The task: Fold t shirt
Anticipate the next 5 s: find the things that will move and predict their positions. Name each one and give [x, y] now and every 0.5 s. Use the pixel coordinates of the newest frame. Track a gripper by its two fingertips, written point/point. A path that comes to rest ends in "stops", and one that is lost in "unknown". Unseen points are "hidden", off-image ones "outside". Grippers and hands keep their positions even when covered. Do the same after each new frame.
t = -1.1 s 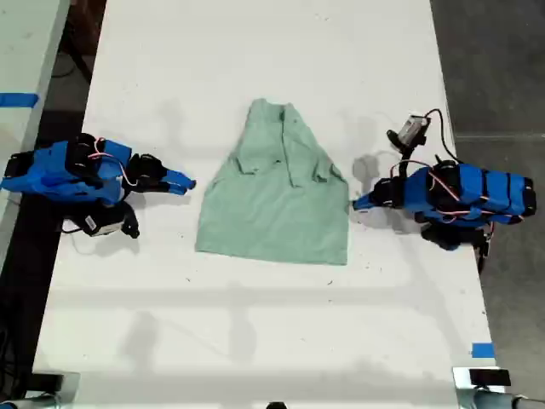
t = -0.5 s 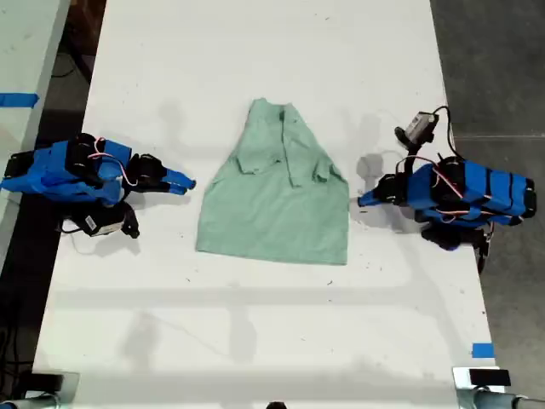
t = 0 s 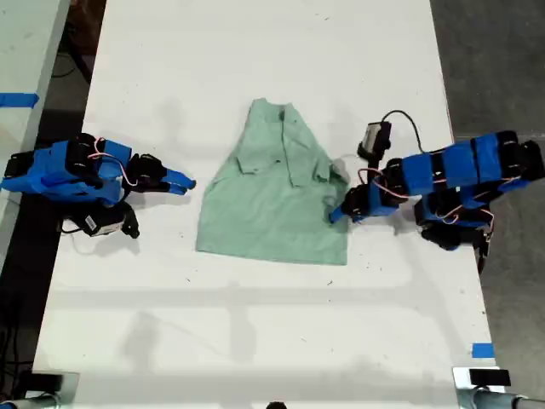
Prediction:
light green t-shirt: [275, 197] [295, 204] [284, 199] stops
robot's right gripper: [346, 217]/[360, 219] [348, 212]/[349, 212] [306, 217]/[323, 216] [348, 207]/[349, 208] [356, 218]/[357, 219] [361, 223]/[361, 223] stops

